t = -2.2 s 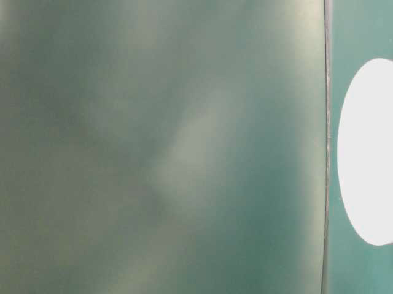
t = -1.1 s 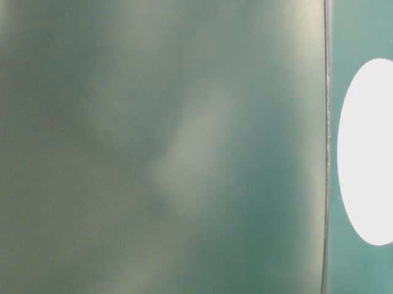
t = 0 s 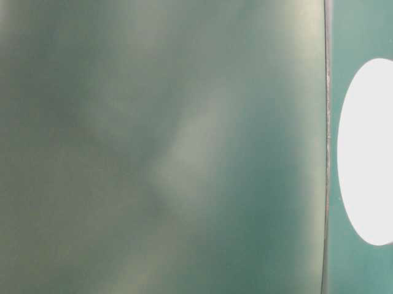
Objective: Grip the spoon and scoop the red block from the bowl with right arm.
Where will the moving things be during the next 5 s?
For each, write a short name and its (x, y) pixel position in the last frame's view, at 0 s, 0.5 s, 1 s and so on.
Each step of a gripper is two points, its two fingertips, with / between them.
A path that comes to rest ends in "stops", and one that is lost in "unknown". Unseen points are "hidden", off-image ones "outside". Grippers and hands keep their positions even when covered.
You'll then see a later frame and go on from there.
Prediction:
red plastic spoon: hidden hidden hidden hidden hidden hidden hidden hidden hidden (391, 38) (304, 50)

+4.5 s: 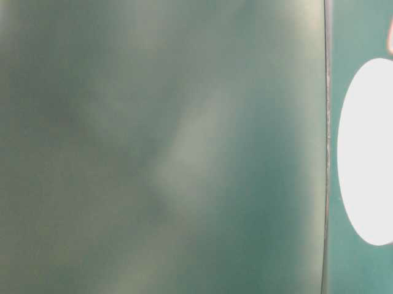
red plastic spoon: (391, 38) (298, 51) (239, 70) (249, 96) (277, 108) (312, 100) (347, 84) (365, 86) (372, 100) (373, 116) (371, 132)
black robot gripper: outside outside (216, 31)/(224, 29) (229, 58)/(237, 56) (251, 74)/(259, 70) (281, 72)/(286, 67) (316, 66)/(319, 62) (342, 74)/(343, 71) (356, 92)/(358, 88) (361, 110)/(362, 106) (356, 124)/(358, 120)

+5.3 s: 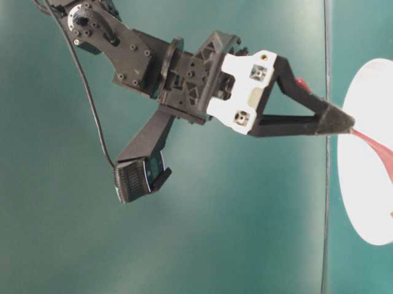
red plastic spoon: (367, 140) (334, 148) (300, 157) (264, 158) (228, 135) (224, 129) (234, 124) (198, 123) (195, 112) (198, 108) (204, 112)
small red-orange block: (392, 214) (350, 211) (309, 208) (265, 199) (224, 172) (222, 167) (233, 161) (193, 161) (190, 148) (192, 143) (199, 147)
black robot gripper: (352, 130)/(354, 127) (319, 131)/(322, 127) (285, 131)/(291, 127) (249, 126)/(257, 121) (213, 102)/(221, 99) (209, 96)/(218, 93) (215, 90)/(224, 87) (184, 89)/(193, 86) (180, 74)/(189, 71) (182, 68)/(191, 66) (187, 72)/(197, 70)

